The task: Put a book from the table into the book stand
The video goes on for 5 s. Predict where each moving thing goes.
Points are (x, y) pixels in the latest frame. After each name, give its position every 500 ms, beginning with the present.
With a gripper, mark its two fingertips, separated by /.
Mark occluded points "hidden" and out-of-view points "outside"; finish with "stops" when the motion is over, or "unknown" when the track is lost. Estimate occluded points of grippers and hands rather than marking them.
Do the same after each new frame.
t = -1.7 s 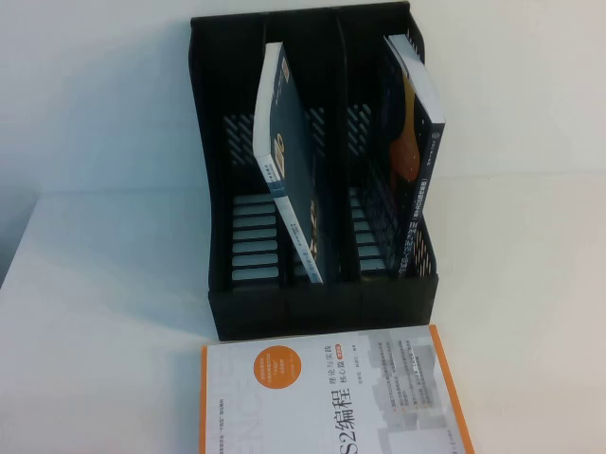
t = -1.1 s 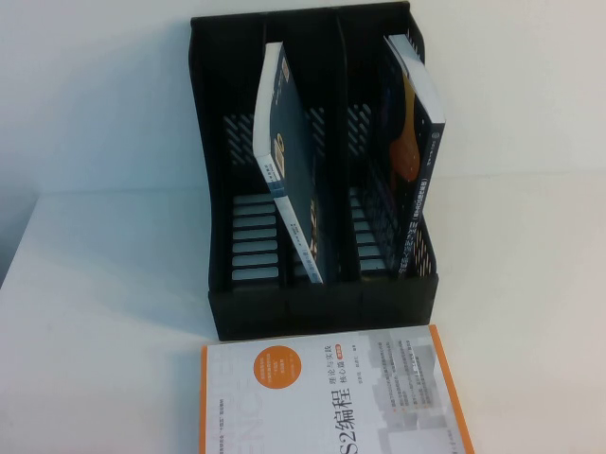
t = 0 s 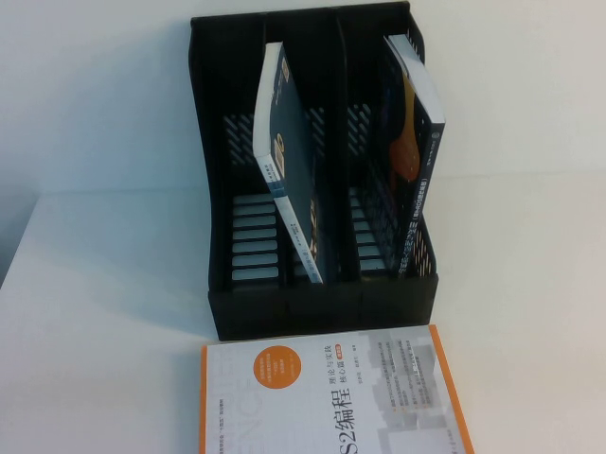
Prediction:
white and orange ROS2 book: (335, 419) (335, 419) (335, 419) (335, 419) (335, 419) (335, 419) (344, 419) (365, 419) (383, 411) stops
left gripper: outside outside outside outside outside (209, 405)/(202, 409) (225, 423)/(216, 427) (246, 431)/(235, 434) (263, 410)/(253, 415) (259, 404)/(251, 408) (262, 404)/(253, 408)

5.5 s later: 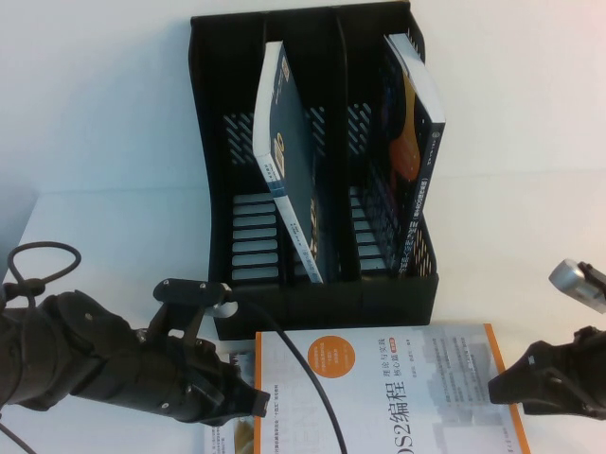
white and orange ROS2 book: (387, 411) (384, 411) (379, 411) (374, 411) (373, 411) (378, 409) (387, 404) (397, 398) (431, 380) (469, 340) (454, 297)
left gripper: (267, 404)/(258, 409) (268, 404)/(259, 409) (268, 403)/(259, 408) (261, 405)/(252, 410) (254, 408)/(245, 414) (256, 403)/(247, 412) (258, 400)/(250, 407) (261, 397)/(253, 402) (256, 388)/(249, 374) (231, 370)/(234, 330) (187, 382)/(210, 304)
right gripper: (490, 392)/(521, 409) (482, 401)/(509, 415) (474, 407)/(499, 419) (471, 407)/(494, 419) (471, 408)/(493, 420) (472, 405)/(490, 415) (477, 397)/(490, 406) (481, 389)/(490, 396) (512, 364)/(519, 371) (551, 309)/(557, 317) (532, 260)/(539, 267)

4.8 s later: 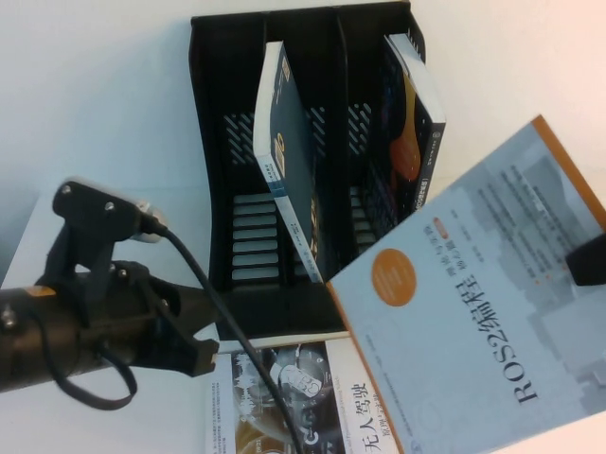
white and orange ROS2 book: (487, 311) (404, 263) (322, 168) (320, 38) (313, 72) (298, 75) (286, 103) (283, 130) (258, 157) (246, 176) (245, 176)
dark blue book with white spine: (293, 165) (293, 165) (293, 165) (293, 165) (300, 165) (303, 166) (314, 165) (323, 165) (306, 166) (299, 166) (299, 166)
left gripper: (210, 358)/(223, 303) (156, 411)/(188, 319) (112, 442)/(144, 384) (95, 452)/(126, 433) (96, 452)/(127, 445) (101, 452)/(132, 450) (102, 452)/(134, 450) (102, 452)/(134, 449) (102, 452)/(134, 450) (102, 452)/(135, 445) (100, 452)/(137, 420)
right gripper: (570, 270)/(576, 277) (473, 225)/(481, 232) (368, 101)/(379, 108) (365, 0)/(378, 0) (351, 0)/(366, 0) (331, 0)/(349, 0) (309, 30)/(330, 30) (297, 60)/(324, 57) (287, 38)/(338, 35) outside outside

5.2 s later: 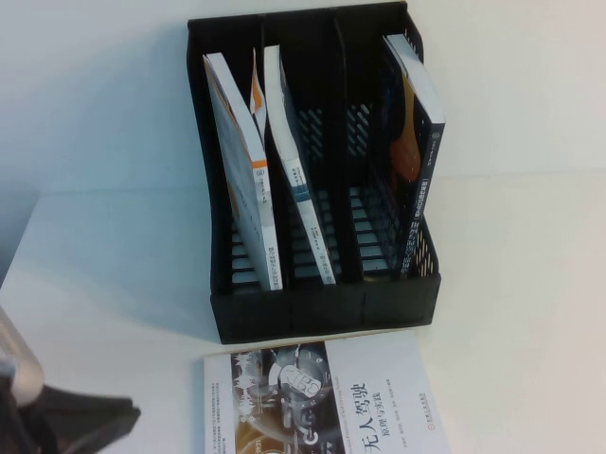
left gripper: (99, 452)/(138, 411) (43, 428)/(51, 316) (33, 422)/(29, 303) outside outside outside outside outside outside outside outside

